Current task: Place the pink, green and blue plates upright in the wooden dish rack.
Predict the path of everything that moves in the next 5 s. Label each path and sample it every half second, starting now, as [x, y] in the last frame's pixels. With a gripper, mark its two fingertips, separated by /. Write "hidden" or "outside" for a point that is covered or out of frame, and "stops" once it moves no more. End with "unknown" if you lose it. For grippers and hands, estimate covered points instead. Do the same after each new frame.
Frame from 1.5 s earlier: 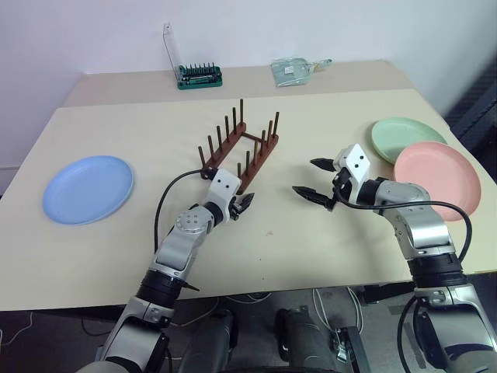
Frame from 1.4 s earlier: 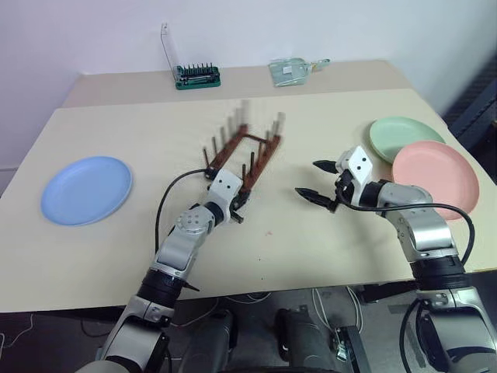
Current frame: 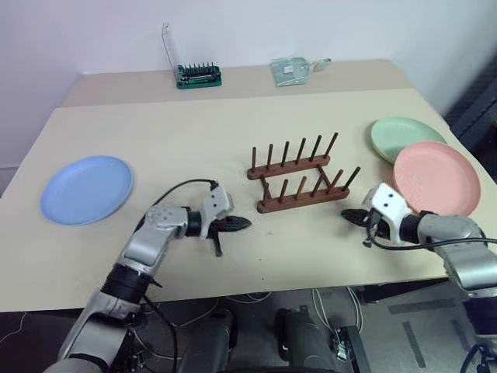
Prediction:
wooden dish rack: [299, 177] [295, 168] [290, 157] [287, 150] stops
pink plate: [434, 179] [434, 179] [434, 179] [434, 179] [437, 177] [407, 125] [353, 57] [343, 80] [333, 103] [324, 111] [325, 111]
green plate: [406, 142] [406, 142] [406, 142] [406, 142] [406, 142] [406, 142] [406, 142] [405, 141] [405, 140] [403, 134] [412, 123]
left gripper: [249, 221]/[252, 224] [258, 211]/[261, 214] [250, 187]/[254, 190] [258, 184]/[261, 187] [297, 213]/[299, 216] [289, 203]/[292, 206] [278, 185]/[281, 188] [274, 186]/[278, 188] [271, 187]/[275, 189] [275, 189]/[277, 193] [274, 191]/[276, 194]
right gripper: [341, 211]/[340, 214] [333, 197]/[332, 200] [333, 181]/[330, 184] [366, 166]/[353, 179] [406, 188]/[393, 200] [384, 140]/[380, 145] [354, 71]/[347, 75] [375, 88]/[363, 92] [397, 105]/[379, 110] [393, 140]/[381, 150] [399, 142]/[396, 147]

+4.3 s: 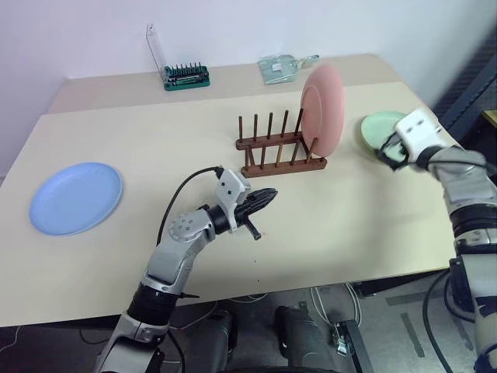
pink plate: [323, 111] [325, 111] [325, 111] [334, 113] stops
green plate: [400, 138] [408, 127] [419, 82] [312, 19] [302, 71] [299, 99] [299, 116] [299, 119] stops
blue plate: [85, 191] [85, 191] [85, 191] [85, 191] [85, 191] [85, 191] [85, 191] [85, 191] [85, 191] [103, 183] [156, 143]
left gripper: [275, 189]/[278, 192] [274, 190]/[277, 193] [273, 191]/[276, 194] [245, 162]/[248, 165] [249, 187]/[252, 190] [253, 194]/[256, 197] [256, 191]/[259, 194] [161, 197]/[167, 204] [68, 213]/[77, 221] [82, 208]/[85, 213] [126, 160]/[129, 165]
right gripper: [391, 139]/[376, 151] [397, 141]/[390, 148] [405, 112]/[402, 117] [333, 29]/[328, 32] [313, 84]/[308, 87] [309, 106]/[304, 108] [320, 80]/[307, 92] [285, 99]/[275, 125] [247, 130]/[242, 164] [250, 137]/[245, 168] [232, 135]/[231, 166]

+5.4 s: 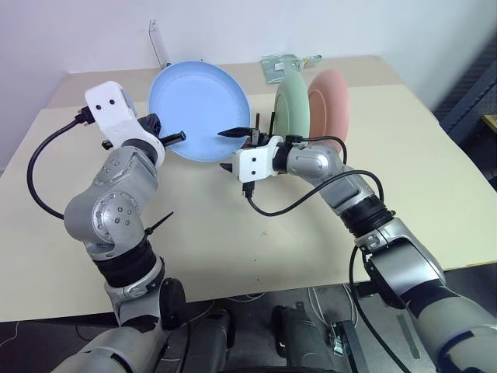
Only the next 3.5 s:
blue plate: [199, 111] [199, 99] [211, 91] [232, 84] [248, 94] [253, 105] [259, 117] [261, 121]
left gripper: [161, 122]/[163, 127] [99, 70]/[92, 83] [111, 88]/[106, 102] [181, 159]/[189, 169] [210, 188]/[223, 197] [210, 191]/[223, 200] [210, 194]/[223, 203] [203, 197]/[214, 207]
right gripper: [217, 134]/[220, 165] [212, 145]/[215, 154] [219, 127]/[222, 130] [233, 92]/[236, 92] [253, 93]/[255, 95] [284, 110]/[281, 124] [315, 128]/[307, 152] [331, 160]/[323, 187]

